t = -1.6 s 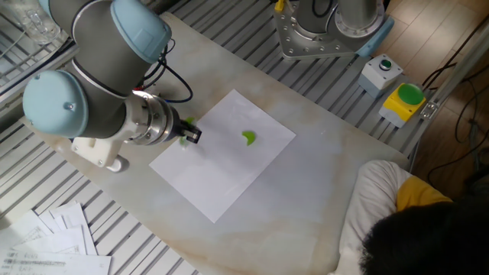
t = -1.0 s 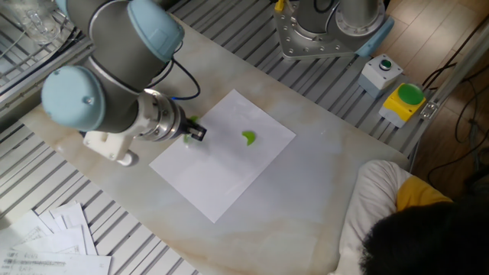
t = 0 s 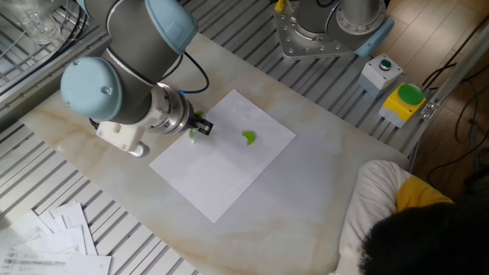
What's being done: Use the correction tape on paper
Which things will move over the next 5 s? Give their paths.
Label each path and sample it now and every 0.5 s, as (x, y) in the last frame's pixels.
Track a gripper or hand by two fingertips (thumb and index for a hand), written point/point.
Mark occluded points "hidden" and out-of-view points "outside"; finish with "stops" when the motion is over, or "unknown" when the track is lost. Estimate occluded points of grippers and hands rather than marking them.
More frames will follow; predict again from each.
green correction tape dispenser: (196, 125) (196, 126) (196, 126) (196, 126) (197, 124) (198, 122) (198, 121) (196, 121) (191, 127) (187, 134) (185, 135)
gripper: (199, 122)/(199, 122) (200, 123)/(199, 123) (200, 123)/(199, 123) (200, 123)/(199, 123) (200, 121)/(200, 121) (202, 119)/(201, 119) (202, 116)/(202, 116) (200, 117)/(199, 116) (194, 124)/(193, 124) (188, 131)/(188, 131) (188, 132)/(188, 131)

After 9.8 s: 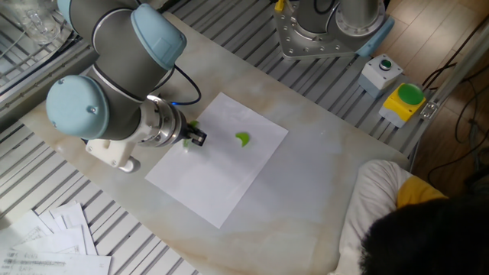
human hand: outside outside outside (249, 261)/(222, 242) (240, 249)/(218, 228) stops

